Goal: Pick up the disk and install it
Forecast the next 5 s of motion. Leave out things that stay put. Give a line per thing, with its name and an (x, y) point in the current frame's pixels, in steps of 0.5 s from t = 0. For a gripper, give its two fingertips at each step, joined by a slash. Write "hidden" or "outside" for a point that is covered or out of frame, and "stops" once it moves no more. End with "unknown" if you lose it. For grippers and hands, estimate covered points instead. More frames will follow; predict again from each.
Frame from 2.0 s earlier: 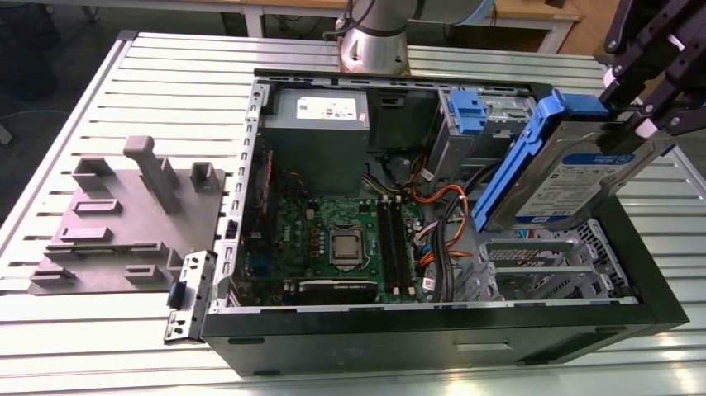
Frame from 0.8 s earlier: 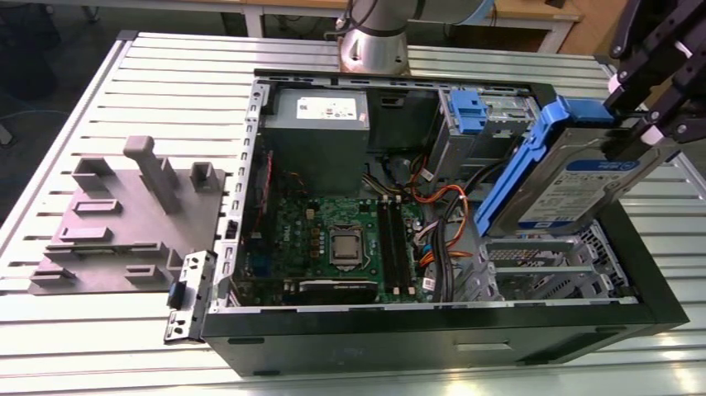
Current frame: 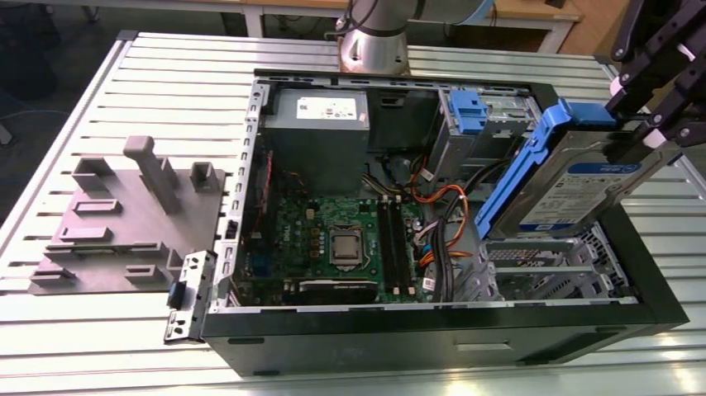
hard drive in blue caddy: (579, 175) (581, 176) (583, 177) (585, 179) (586, 182) (587, 187) (589, 193) (590, 199) (594, 203) stops
gripper: (605, 131)/(621, 156) (605, 130)/(621, 156) (606, 131)/(622, 156) (611, 131)/(628, 157) (611, 137)/(627, 163) (609, 146)/(625, 172) (611, 152)/(627, 178) (616, 156)/(632, 182) (620, 159)/(636, 185) stops

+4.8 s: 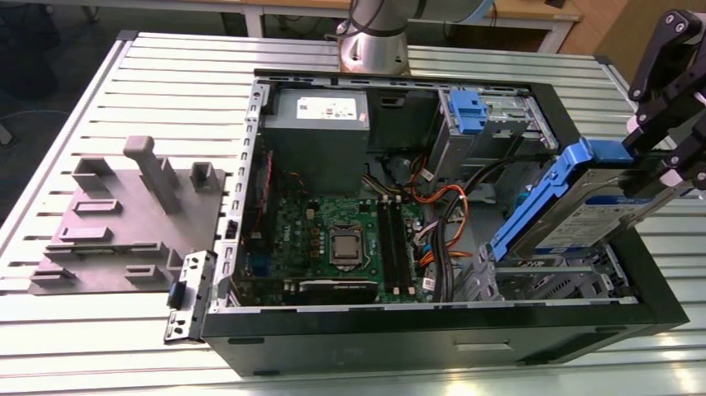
hard drive in blue caddy: (596, 206) (594, 207) (592, 208) (592, 208) (592, 208) (592, 209) (592, 209) (590, 210) (587, 213) (584, 215) (579, 219)
gripper: (622, 162)/(638, 189) (620, 164)/(636, 190) (618, 166)/(634, 192) (618, 166)/(634, 192) (618, 166)/(633, 191) (619, 166)/(634, 192) (619, 167)/(634, 193) (618, 168)/(632, 194) (616, 170)/(631, 196) (611, 174)/(626, 200) (605, 181)/(619, 206)

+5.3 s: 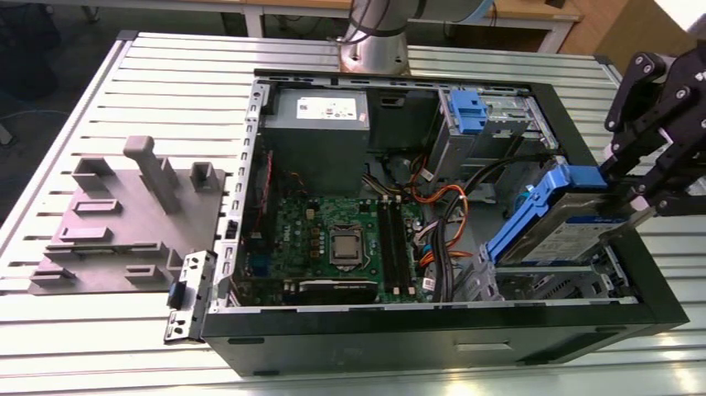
hard drive in blue caddy: (576, 222) (570, 227) (565, 231) (561, 235) (557, 238) (553, 242) (549, 245) (545, 249) (541, 252) (534, 256) (526, 266)
gripper: (601, 185)/(614, 210) (595, 191)/(608, 216) (589, 197)/(601, 222) (584, 203)/(595, 227) (578, 209)/(589, 233) (573, 215)/(584, 238) (569, 220)/(579, 244) (564, 225)/(574, 248) stops

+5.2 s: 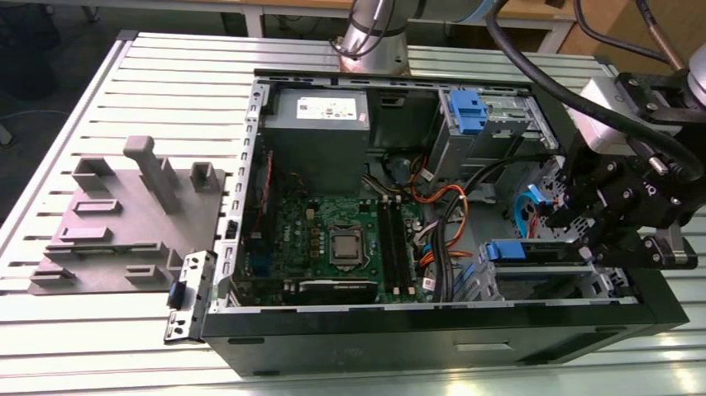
gripper: (560, 225)/(573, 254) (559, 227)/(571, 256) (556, 225)/(568, 254) (555, 223)/(567, 251) (555, 222)/(567, 250) (556, 221)/(568, 250) (557, 220)/(569, 248) (558, 217)/(570, 245) (559, 212)/(572, 241) (562, 208)/(575, 236) (563, 205)/(576, 234)

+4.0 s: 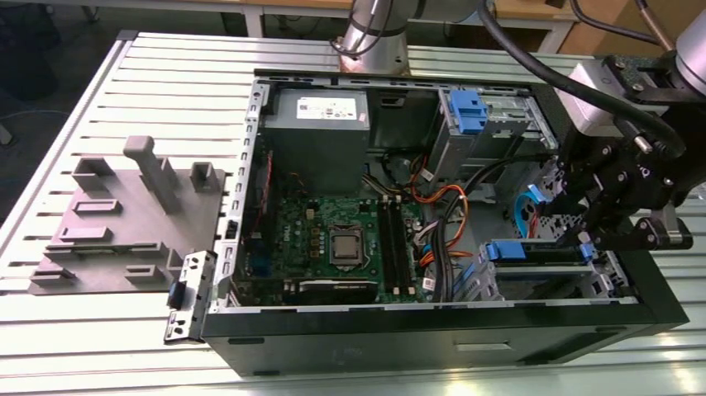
gripper: (559, 212)/(572, 241) (562, 208)/(575, 236) (563, 205)/(576, 234) (560, 199)/(572, 227) (556, 191)/(568, 218) (553, 186)/(565, 212) (551, 187)/(563, 214) (548, 191)/(559, 217) stops

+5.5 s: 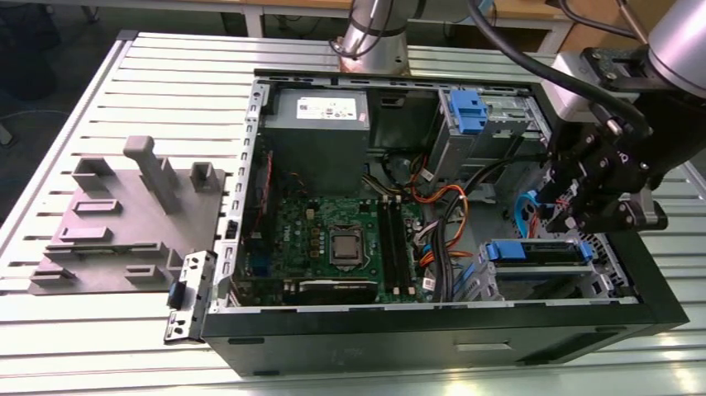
gripper: (549, 200)/(560, 226) (552, 207)/(563, 234) (552, 209)/(564, 236) (553, 212)/(562, 233) (556, 219)/(559, 225) stops

